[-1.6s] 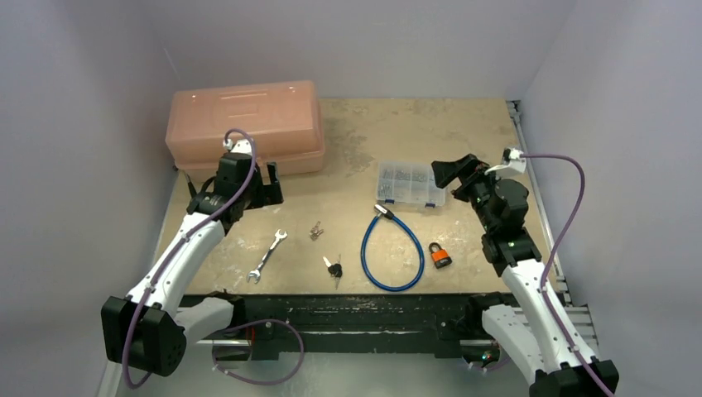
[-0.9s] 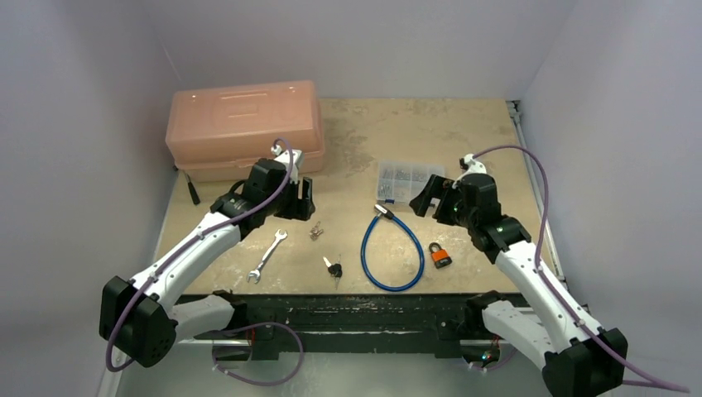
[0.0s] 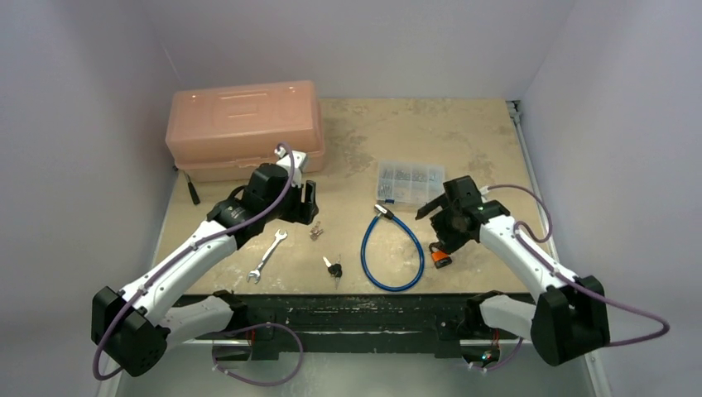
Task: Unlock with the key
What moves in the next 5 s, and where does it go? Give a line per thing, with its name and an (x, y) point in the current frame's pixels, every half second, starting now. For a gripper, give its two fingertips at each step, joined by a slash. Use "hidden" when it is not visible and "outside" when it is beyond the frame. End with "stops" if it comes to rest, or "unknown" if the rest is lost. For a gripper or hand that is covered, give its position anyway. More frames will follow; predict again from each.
blue cable lock: (393, 249) (393, 249) (393, 249) (395, 251) (401, 254) (418, 255) (421, 238) stops
orange padlock: (440, 256) (440, 256) (440, 256) (440, 256) (445, 253) (473, 240) (475, 238) (475, 238) (475, 238) hidden hidden
robot's left gripper: (297, 205)/(316, 210) (295, 202)/(314, 207) (295, 202)/(314, 207) (295, 202)/(314, 207) (295, 203)/(314, 207) (296, 203)/(314, 207) (296, 203)/(315, 208) (304, 216)/(322, 221) (303, 231)/(322, 235) (304, 231)/(320, 234) (311, 233)/(323, 235)
robot's right gripper: (418, 218)/(433, 244) (406, 229)/(415, 247) (403, 225)/(412, 247) (406, 222)/(413, 244) (407, 229)/(410, 236) (407, 231)/(408, 233) (402, 210)/(407, 214) (395, 190)/(415, 204) (394, 196)/(414, 204) (392, 201)/(410, 207) (391, 202)/(409, 208)

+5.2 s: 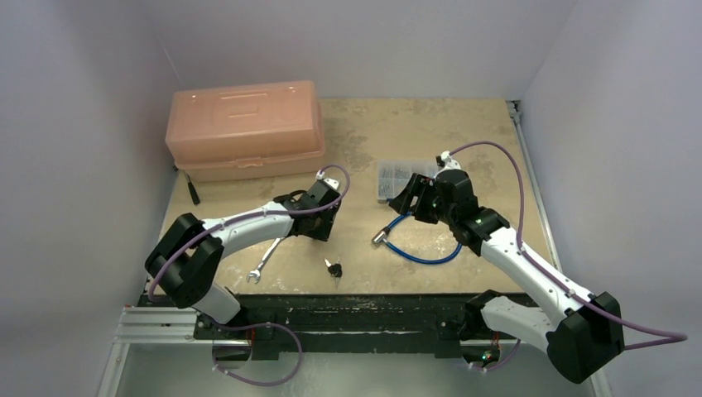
small silver keys: hidden hidden hidden hidden (360, 243) (365, 242) (368, 234) (362, 216) (363, 211) hidden hidden
robot's left gripper: (312, 231)/(324, 234) (317, 231)/(324, 235) (319, 231)/(319, 231) (339, 229)/(339, 229) (363, 239)/(363, 239) (374, 237)/(374, 237) (373, 233)/(373, 233) (364, 211)/(364, 211) (365, 206)/(365, 206) stops
robot's right gripper: (391, 203)/(409, 208) (392, 203)/(410, 208) (392, 205)/(410, 210) (388, 205)/(411, 211) (383, 213)/(398, 208) (385, 223)/(391, 214) (384, 226)/(389, 219) (382, 208)/(390, 214) (376, 204)/(383, 213) (374, 197)/(381, 206) (373, 201)/(377, 206)

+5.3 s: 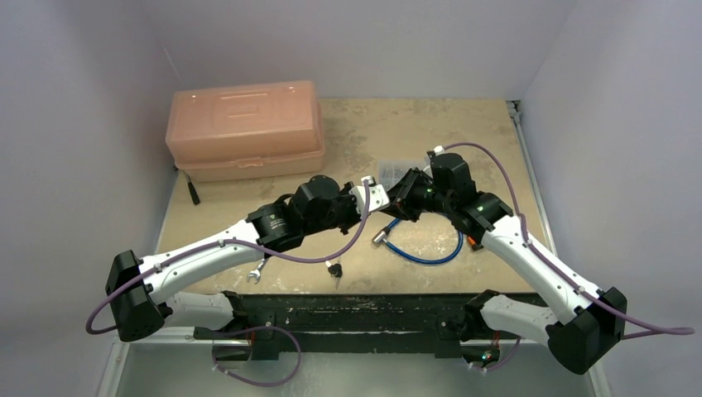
small silver keys: hidden hidden hidden (376, 207) (378, 209) (378, 209) (378, 211) (372, 216) (362, 223) (344, 237) (338, 248)
robot's left gripper: (370, 208)/(370, 208) (370, 206)/(372, 210) (361, 195)/(374, 223) (352, 188)/(365, 209) (369, 196)/(374, 207) (375, 201)/(379, 208) (380, 209)/(381, 210) (378, 213)/(379, 213) (362, 220)/(362, 220) (342, 237)/(343, 237) (337, 250)/(338, 250)
robot's right gripper: (372, 203)/(374, 205) (374, 204)/(374, 204) (376, 198)/(376, 198) (384, 204)/(384, 204) (389, 204)/(389, 204) (389, 204)/(389, 204) (388, 205)/(388, 205) (386, 207)/(387, 207) (394, 188)/(412, 199) (399, 218)/(417, 234) (385, 221)/(402, 234)

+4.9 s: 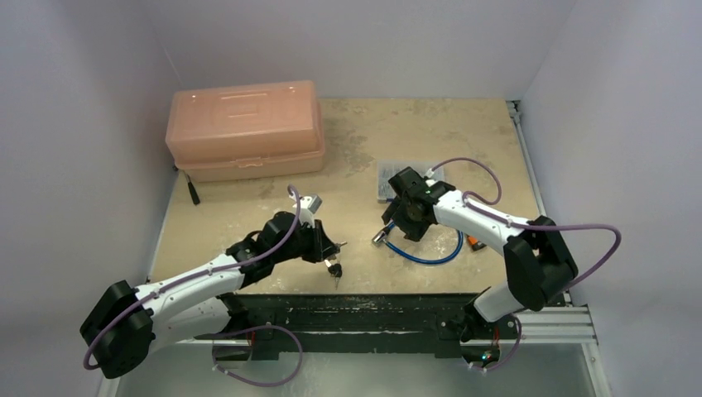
small silver keys: (338, 248) (340, 251) (342, 253) (344, 253) (346, 253) (350, 253) (354, 252) (357, 251) stops
robot's left gripper: (338, 248)/(338, 249) (340, 252)/(340, 252) (342, 254)/(342, 254) (345, 254)/(345, 254) (346, 254)/(346, 254) (345, 256)/(345, 256) (354, 252)/(354, 252) (357, 252)/(357, 252) (359, 247)/(359, 247) stops
robot's right gripper: (387, 223)/(404, 236) (380, 225)/(395, 235) (381, 228)/(393, 236) (379, 227)/(391, 235) (377, 231)/(389, 237) (379, 232)/(385, 236) (383, 232)/(389, 237) (377, 232)/(383, 237) stops

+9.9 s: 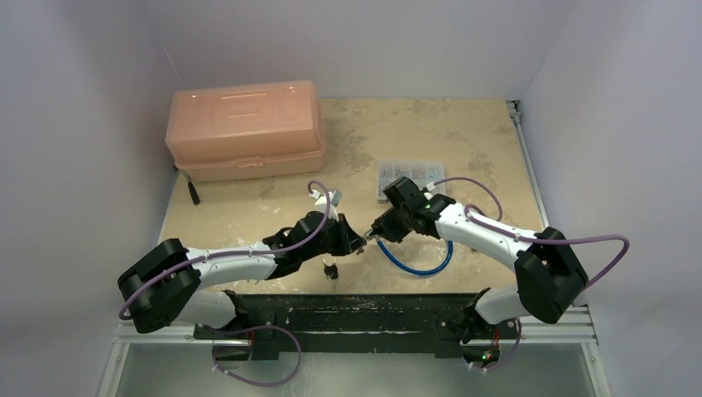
blue cable lock: (412, 241) (413, 241) (414, 238) (415, 237) (415, 236) (415, 236) (415, 235) (422, 253) (425, 263) stops
small silver keys: (362, 243) (365, 243) (366, 242) (367, 240) (367, 240) (366, 240) hidden hidden (352, 230) (358, 237) (361, 234)
robot's left gripper: (364, 240)/(364, 240) (366, 240)/(366, 240) (368, 237)/(368, 237) (368, 237)/(368, 237) (368, 237)/(368, 237) (368, 238)/(368, 238) (368, 234)/(369, 234) (364, 230)/(365, 230) (362, 230)/(362, 230) (353, 215)/(369, 246) (340, 206)/(361, 230)

